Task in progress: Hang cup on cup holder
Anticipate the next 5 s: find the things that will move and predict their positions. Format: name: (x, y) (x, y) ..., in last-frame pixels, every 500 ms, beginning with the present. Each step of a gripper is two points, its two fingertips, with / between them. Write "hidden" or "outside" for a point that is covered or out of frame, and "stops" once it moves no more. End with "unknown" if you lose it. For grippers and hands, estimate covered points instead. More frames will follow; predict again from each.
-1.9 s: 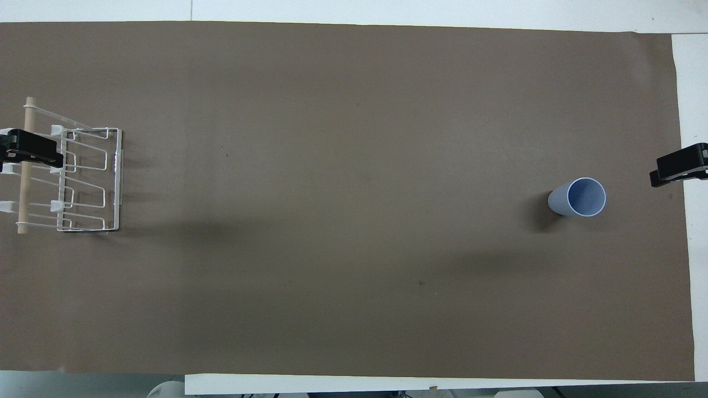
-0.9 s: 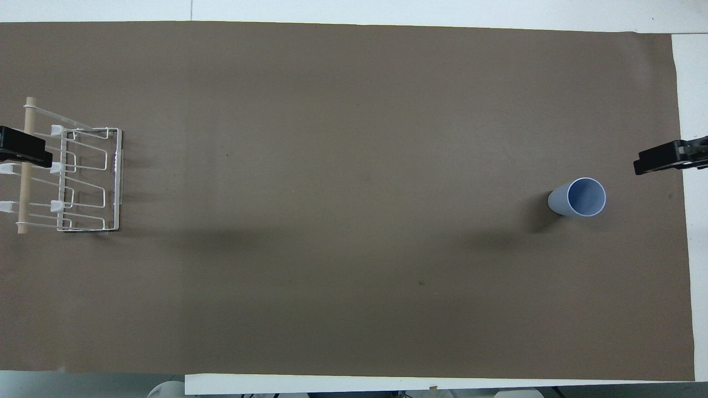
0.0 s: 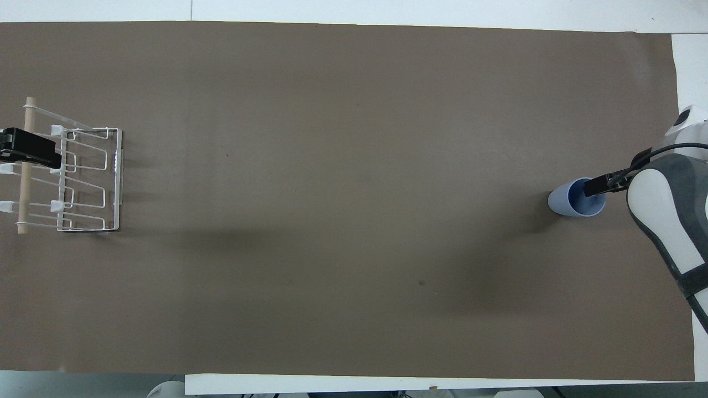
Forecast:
light blue cup: (577, 198) (577, 198) (577, 200) (549, 199) (451, 207) (359, 200) (294, 197) (267, 212) (255, 218) stops
robot's left gripper: (52, 161)/outside (53, 161)/outside (56, 166)/outside (67, 181)/(7, 194) (80, 179)/(27, 211) (93, 159)/(59, 207) (124, 136)/(112, 194) (175, 141)/(169, 205) (229, 164)/(228, 228) (253, 184)/(252, 246) (262, 194)/(264, 249)
robot's right gripper: (627, 180)/(585, 189) (607, 192)/(575, 198) (591, 196)/(586, 197) (584, 201)/(583, 201) (456, 211)/(454, 211) (387, 204)/(386, 203) (309, 212)/(307, 211) (277, 228)/(276, 227) stops

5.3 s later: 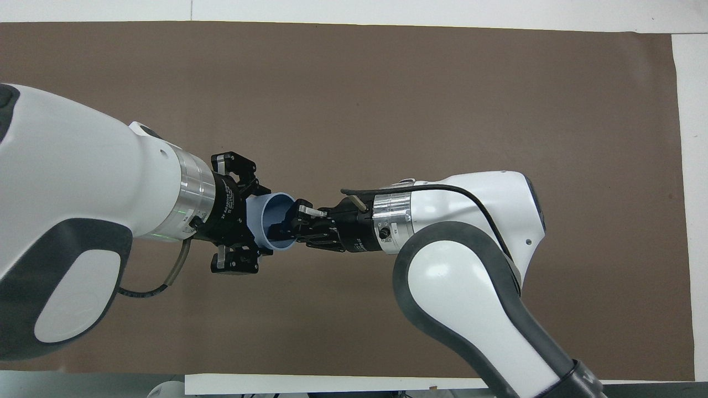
light blue cup: (261, 220) (262, 222) (266, 228) (268, 234) (249, 237) (190, 229) (111, 199) (57, 158) (40, 130) (23, 118) (34, 121)
robot's left gripper: (263, 194)/(265, 248) (265, 196)/(264, 248) (269, 202)/(266, 255) (269, 208)/(265, 260) (255, 216)/(249, 267) (182, 202)/(174, 251) (104, 184)/(90, 228) (72, 140)/(56, 180) (44, 110)/(29, 150) (36, 103)/(22, 142) (45, 108)/(33, 145)
robot's right gripper: (277, 234)/(275, 233) (278, 235)/(276, 234) (280, 236)/(274, 232) (299, 242)/(265, 222) (395, 236)/(358, 224) (545, 237)/(495, 235) (666, 214)/(610, 211) outside/(662, 214) outside/(657, 218) stops

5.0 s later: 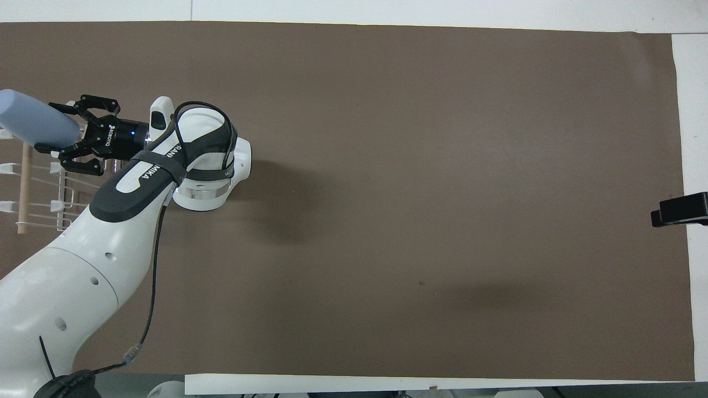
light blue cup: (34, 121) (32, 122) (33, 123) (42, 126) (58, 133) (76, 140) (76, 140) hidden hidden (76, 140) (76, 140)
robot's left gripper: (45, 108)/(33, 145) (43, 109)/(32, 146) (43, 110)/(32, 148) (53, 114)/(43, 150) (62, 114)/(50, 155) (56, 91)/(46, 136) (82, 98)/(77, 146) (104, 122)/(91, 168) (108, 137)/(72, 181) (90, 151)/(31, 181) (82, 156)/(20, 166)

